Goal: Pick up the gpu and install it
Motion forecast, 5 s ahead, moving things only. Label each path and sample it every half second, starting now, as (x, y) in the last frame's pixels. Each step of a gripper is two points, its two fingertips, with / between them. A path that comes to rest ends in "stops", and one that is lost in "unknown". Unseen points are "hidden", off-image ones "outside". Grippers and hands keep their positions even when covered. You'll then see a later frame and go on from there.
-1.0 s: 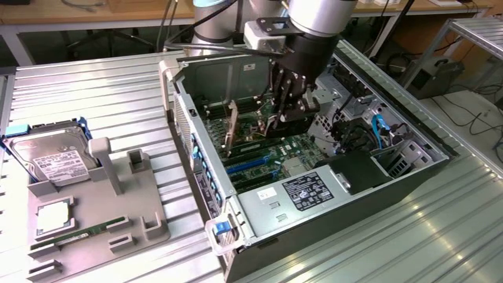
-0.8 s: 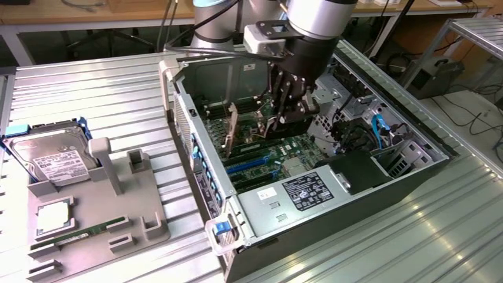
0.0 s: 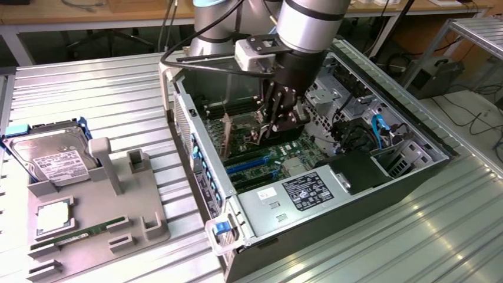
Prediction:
black graphics card with metal bracket: (265, 134) (262, 137) (258, 139) (254, 141) (253, 142) (252, 145) (252, 148) (251, 151) (251, 154) stops
gripper: (268, 128)/(272, 135) (265, 132)/(268, 139) (261, 135)/(265, 141) (257, 138)/(260, 145) (255, 140)/(259, 146) (255, 142)/(259, 149) (254, 144)/(258, 151) (253, 145)/(257, 151) (252, 149)/(255, 156) stops

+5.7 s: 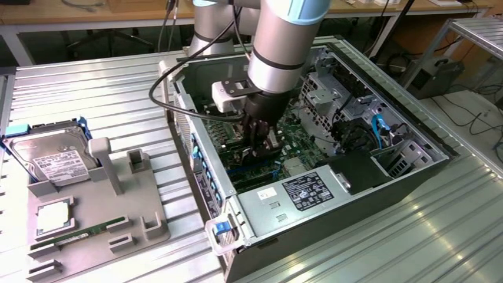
gripper: (248, 147)/(254, 159) (249, 141)/(255, 153) (250, 136)/(256, 148) (251, 140)/(254, 145) (250, 145)/(251, 146) (249, 147)/(249, 148) (249, 149)/(249, 149) (248, 150)/(249, 150) (248, 150)/(248, 150) (250, 142)/(250, 143) (250, 141)/(250, 142)

